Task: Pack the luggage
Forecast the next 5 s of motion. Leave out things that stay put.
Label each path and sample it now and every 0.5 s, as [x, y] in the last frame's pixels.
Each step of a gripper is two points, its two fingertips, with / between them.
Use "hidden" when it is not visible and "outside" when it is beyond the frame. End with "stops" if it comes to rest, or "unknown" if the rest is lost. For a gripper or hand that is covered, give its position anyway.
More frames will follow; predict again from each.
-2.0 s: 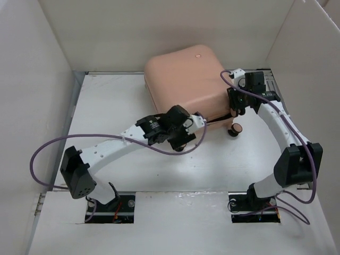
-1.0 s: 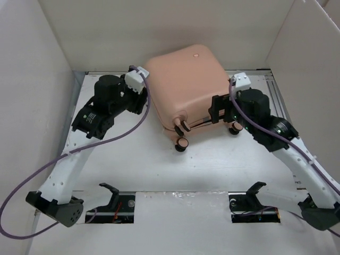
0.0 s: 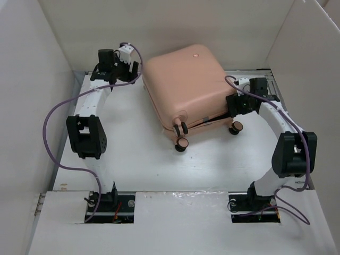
pink hard-shell suitcase: [188, 90] [187, 89] [182, 88] [172, 89] [165, 90] [163, 90] [161, 90] [161, 90] [158, 94] [159, 101] [159, 102]
robot's left gripper: [125, 71]/[137, 76] [136, 56]/[149, 58] [143, 61]/[152, 64] [140, 78]/[148, 86] [174, 90]/[168, 112] [179, 126]/[164, 142] [175, 126]/[164, 140] [175, 126]/[170, 134] [185, 129]/[181, 138] [204, 131]/[203, 141] [206, 130]/[205, 139]
robot's right gripper: [229, 113]/[244, 109] [226, 108]/[238, 100] [221, 101]/[231, 92] [209, 99]/[217, 88] [206, 95]/[217, 84] [214, 99]/[229, 87] [210, 116]/[225, 109] [217, 112]/[220, 113] [210, 110]/[210, 110] [226, 101]/[232, 101] [201, 147]/[205, 144]

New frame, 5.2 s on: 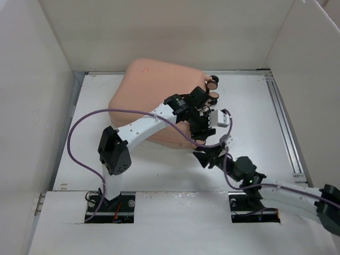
robot's left gripper: [206, 130]/[206, 139] [207, 128]/[207, 138] [210, 127]/[210, 136] [210, 126]/[211, 135] [211, 125]/[212, 134] [211, 125]/[212, 134] [212, 125]/[212, 135] [206, 131]/[204, 141] [185, 152]/[180, 162] [179, 156]/[174, 165] [171, 152]/[167, 162]
robot's right gripper: [192, 153]/[198, 147] [181, 154]/[193, 148] [180, 152]/[194, 146] [181, 143]/[192, 141] [187, 142]/[187, 142] [192, 141]/[192, 141] [200, 136]/[200, 136] [203, 122]/[203, 122] [214, 116]/[214, 116] [218, 114]/[218, 114] [211, 108]/[211, 108]

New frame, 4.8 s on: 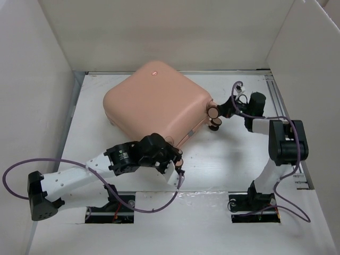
pink hard-shell suitcase: [158, 107] [154, 107] [152, 108] [156, 107] [158, 107] [157, 106] [153, 102] stops
robot's left gripper: [177, 153]/[172, 162] [161, 138]/[163, 161] [133, 136]/[134, 137] [114, 129]/[115, 129] [130, 87]/[138, 95] [150, 124]/[153, 140] [147, 137]/[154, 157] [144, 142]/[149, 149] [140, 139]/[146, 148] [134, 138]/[140, 147] [135, 138]/[140, 147]
robot's right gripper: [214, 108]/[214, 108] [207, 104]/[207, 104] [205, 101]/[205, 101] [208, 107]/[208, 107] [198, 140]/[198, 140] [178, 150]/[178, 150] [161, 149]/[161, 149] [160, 148]/[160, 148] [191, 128]/[191, 128] [214, 104]/[218, 103] [166, 149]/[174, 139]

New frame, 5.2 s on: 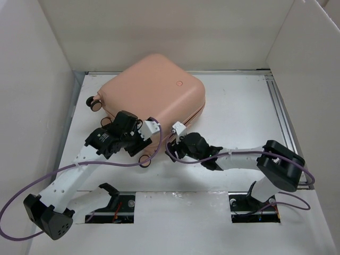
pink hard-shell suitcase: [152, 102] [152, 102] [152, 102] [152, 102] [152, 102] [151, 103] [148, 104] [143, 108] [145, 117] [146, 126] [156, 126]
robot's left gripper: [135, 138]/[140, 148] [135, 138]/[140, 147] [136, 138]/[141, 147] [135, 138]/[141, 147] [134, 138]/[139, 148] [127, 128]/[140, 147] [118, 131]/[120, 132] [96, 121]/[102, 123] [113, 82]/[119, 87] [154, 104]/[158, 113] [157, 106]/[161, 114]
robot's right gripper: [165, 151]/[174, 142] [166, 143]/[170, 140] [170, 144]/[170, 144] [189, 130]/[189, 130] [209, 103]/[209, 103] [198, 95]/[198, 95] [197, 99]/[197, 99] [192, 115]/[192, 115] [173, 161]/[173, 161] [171, 174]/[171, 174] [207, 151]/[207, 151]

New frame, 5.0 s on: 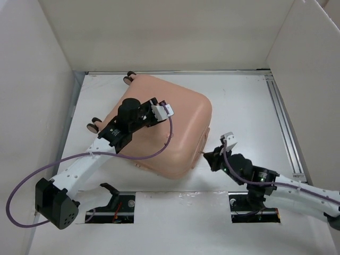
pink hard-shell suitcase: [156, 126] [161, 124] [162, 122] [163, 115] [164, 115] [162, 109] [145, 97] [138, 95] stops
robot's left gripper: [157, 107]/[161, 114] [158, 106]/[162, 113] [157, 106]/[161, 112] [112, 104]/[118, 111] [97, 137]/[99, 145] [108, 133]/[114, 140] [90, 97]/[102, 103] [156, 142]/[159, 152] [152, 139]/[157, 154] [150, 141]/[155, 154] [151, 145]/[153, 149]
robot's right gripper: [205, 153]/[205, 153] [213, 130]/[213, 130] [217, 105]/[217, 105] [207, 97]/[207, 97] [207, 97]/[207, 97] [209, 100]/[209, 100] [188, 120]/[188, 120] [176, 131]/[176, 131] stops

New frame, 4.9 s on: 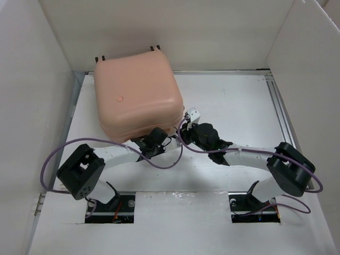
pink hard-shell suitcase: [138, 95] [138, 95] [139, 95] [139, 95] [139, 95] [140, 101] [140, 103] [140, 103] [140, 103] [141, 103] [144, 103]
robot's left gripper: [152, 147]/[153, 148] [153, 128]/[160, 144] [154, 132]/[159, 144] [146, 137]/[151, 150] [149, 139]/[150, 142] [148, 147]/[149, 150] [149, 149]/[150, 152] [149, 149]/[150, 152] [149, 149]/[150, 152] [152, 149]/[152, 152] [163, 140]/[167, 162]
robot's right gripper: [176, 132]/[176, 132] [178, 132]/[178, 132] [179, 132]/[179, 132] [179, 131]/[179, 131] [186, 127]/[186, 127] [211, 105]/[211, 105] [186, 139]/[194, 127] [179, 134]/[183, 127] [183, 133]/[183, 133] [190, 117]/[190, 117] [193, 118]/[193, 118]

